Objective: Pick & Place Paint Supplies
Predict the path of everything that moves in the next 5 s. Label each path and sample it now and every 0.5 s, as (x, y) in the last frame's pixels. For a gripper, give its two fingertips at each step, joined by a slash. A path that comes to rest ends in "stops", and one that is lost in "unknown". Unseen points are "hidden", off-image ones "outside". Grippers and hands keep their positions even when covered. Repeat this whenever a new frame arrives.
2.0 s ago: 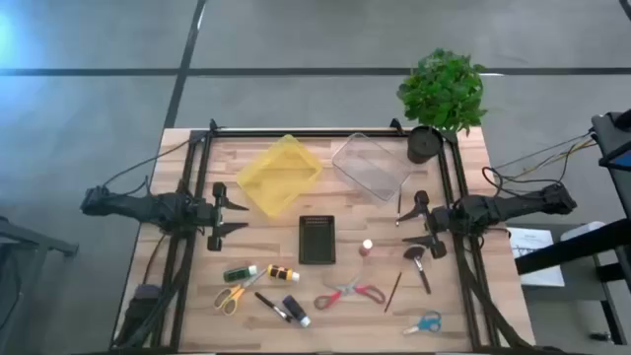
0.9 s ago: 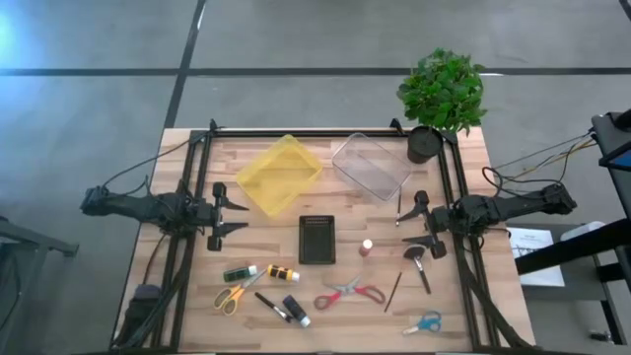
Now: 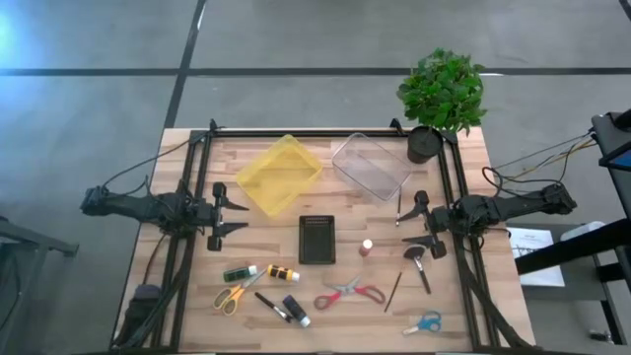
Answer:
robot's left gripper: (249, 210)/(248, 225) (249, 210)/(248, 225) (247, 207)/(245, 221) (244, 203)/(243, 218) (219, 188)/(220, 207) (289, 203)/(287, 218) (278, 204)/(276, 220) stops
robot's right gripper: (401, 240)/(396, 222) (406, 233)/(399, 216) (412, 230)/(404, 213) (417, 229)/(408, 211) (391, 221)/(388, 201) (371, 236)/(370, 217) (370, 256)/(367, 237) (369, 254)/(365, 236) (368, 255)/(365, 237) (367, 254)/(364, 237) (366, 249)/(365, 242)

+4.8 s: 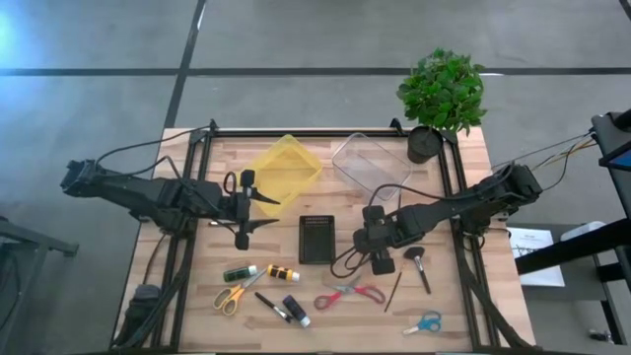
robot's left gripper: (281, 204)/(280, 219) (281, 204)/(280, 219) (281, 200)/(280, 216) (281, 200)/(280, 216) (280, 201)/(280, 216) (280, 201)/(280, 216) (280, 201)/(280, 216) (280, 201)/(280, 216) (280, 202)/(279, 217) (278, 215)/(276, 230) (249, 254)/(245, 267)
robot's right gripper: (366, 250)/(364, 238) (360, 248)/(358, 241) (331, 224)/(330, 217) (327, 226)/(325, 219) (325, 228)/(324, 222) (325, 229)/(323, 223) (325, 229)/(324, 223) (326, 232)/(323, 220) (324, 232)/(320, 216) (331, 238)/(327, 219) (347, 256)/(343, 236)

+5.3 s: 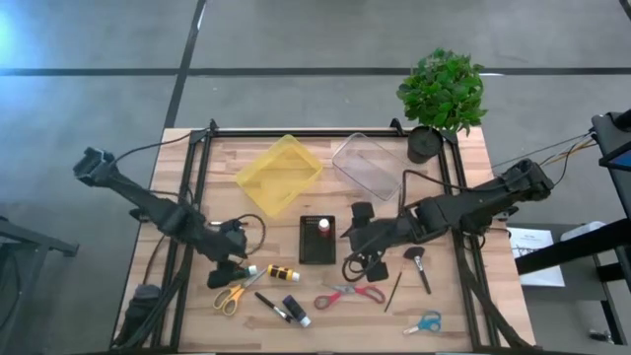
dark green paint bottle with white cap: (240, 273) hidden hidden hidden hidden (256, 231) (260, 236) (255, 248) (250, 258) (245, 258) (244, 259)
robot's left gripper: (248, 258)/(246, 271) (256, 264)/(256, 277) (256, 261)/(256, 273) (256, 261)/(256, 268) (266, 228)/(269, 235) (257, 220)/(261, 226) (262, 226)/(266, 232) (261, 233)/(266, 242) (265, 241)/(268, 250) (258, 238)/(260, 246) (249, 252)/(250, 260)
robot's right gripper: (346, 259)/(342, 239) (348, 266)/(343, 246) (349, 270)/(345, 249) (349, 270)/(345, 250) (350, 273)/(346, 252) stops

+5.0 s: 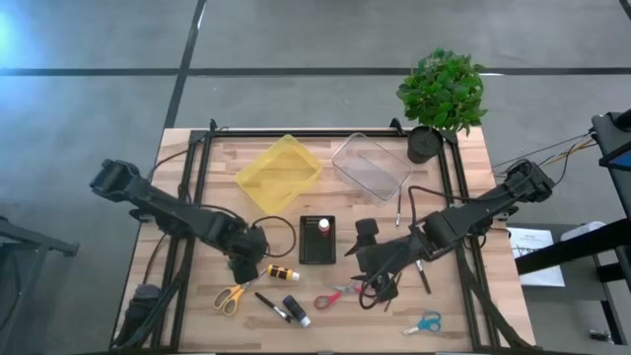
dark green paint bottle with white cap: (244, 259) (245, 259) (245, 256) (244, 258) (243, 260) (241, 261) (241, 261) (241, 261) (240, 261) (240, 261) (262, 249)
robot's left gripper: (249, 252)/(250, 260) (253, 248)/(254, 255) (255, 249)/(256, 257) (254, 251)/(255, 259) (253, 255)/(253, 262) (252, 257)/(251, 265) (253, 256)/(251, 264) (253, 254)/(251, 266) (251, 254)/(249, 266) (252, 256)/(251, 264) (274, 244)/(274, 251)

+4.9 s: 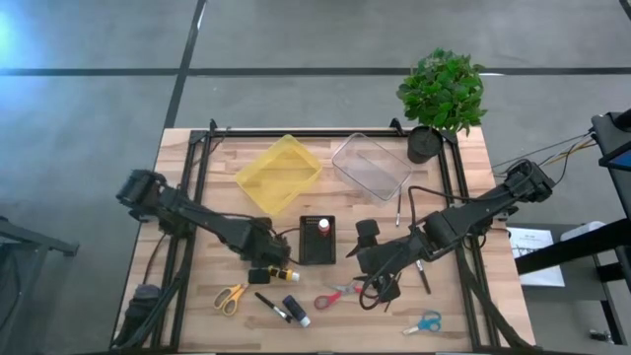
dark green paint bottle with white cap: (257, 254) (269, 238) (269, 236) (271, 238) (273, 241) (274, 243) (274, 243) (274, 243) hidden hidden hidden
robot's left gripper: (268, 249)/(268, 256) (277, 231)/(279, 238) (268, 226)/(271, 233) (273, 231)/(276, 237) (274, 233)/(277, 240) (272, 230)/(279, 244) (272, 226)/(276, 242) (267, 224)/(267, 242) (274, 230)/(273, 246) (274, 230)/(273, 246) (275, 233)/(275, 241)

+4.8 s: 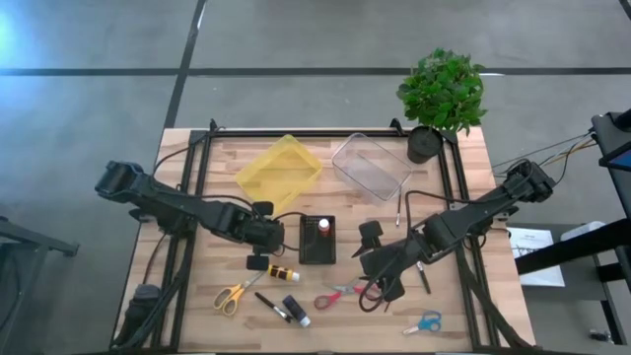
dark green paint bottle with white cap: hidden (280, 238) (285, 236) (294, 232) (303, 229) (308, 228) stops
robot's left gripper: (275, 233)/(274, 242) (281, 229)/(281, 237) (291, 215)/(290, 224) (299, 211)/(298, 219) (305, 216)/(304, 224) (309, 215)/(308, 223) (310, 218)/(309, 226) (311, 220)/(310, 227) (313, 214)/(311, 230) (315, 205)/(314, 222) (303, 212)/(300, 231)
robot's right gripper: (360, 277)/(354, 258) (366, 273)/(360, 253) (378, 263)/(373, 243) stops

